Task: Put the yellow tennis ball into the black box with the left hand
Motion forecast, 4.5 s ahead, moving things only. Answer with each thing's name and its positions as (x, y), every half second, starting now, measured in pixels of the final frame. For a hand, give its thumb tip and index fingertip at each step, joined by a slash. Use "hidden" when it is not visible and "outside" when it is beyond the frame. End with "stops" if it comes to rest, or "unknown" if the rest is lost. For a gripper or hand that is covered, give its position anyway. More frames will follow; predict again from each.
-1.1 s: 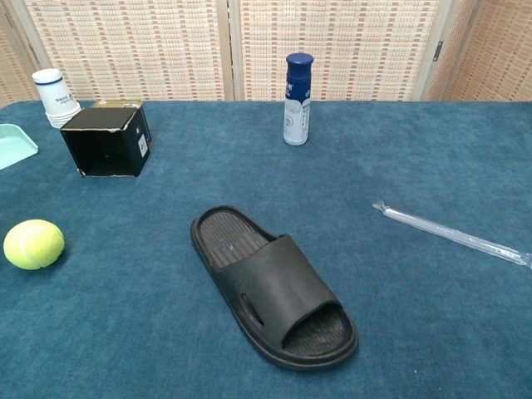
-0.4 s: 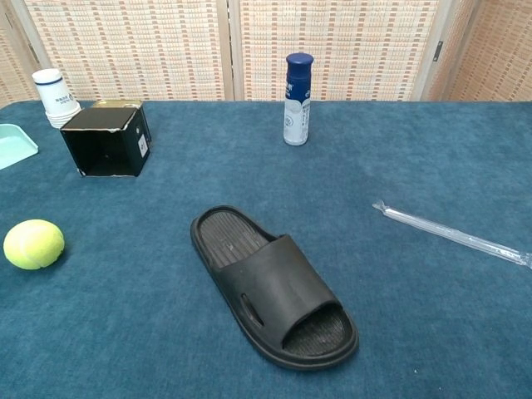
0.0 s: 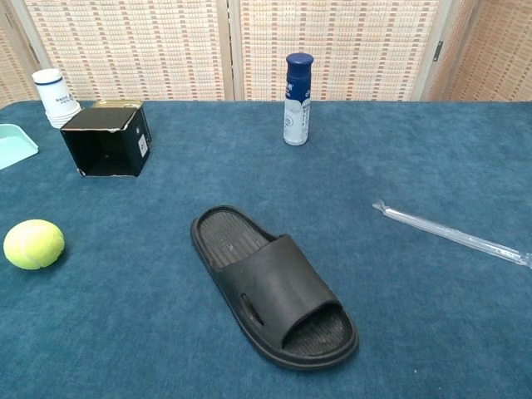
yellow tennis ball: (34, 244) (34, 244) (34, 244) (38, 238) (49, 220) (67, 194) (104, 153) stops
left robot hand: outside outside (24, 300)/(16, 294) (52, 274)/(42, 269) (62, 244)/(53, 243) (80, 212)/(70, 215) (104, 171)/(88, 180) (109, 161)/(123, 139) (101, 152)/(119, 128) outside

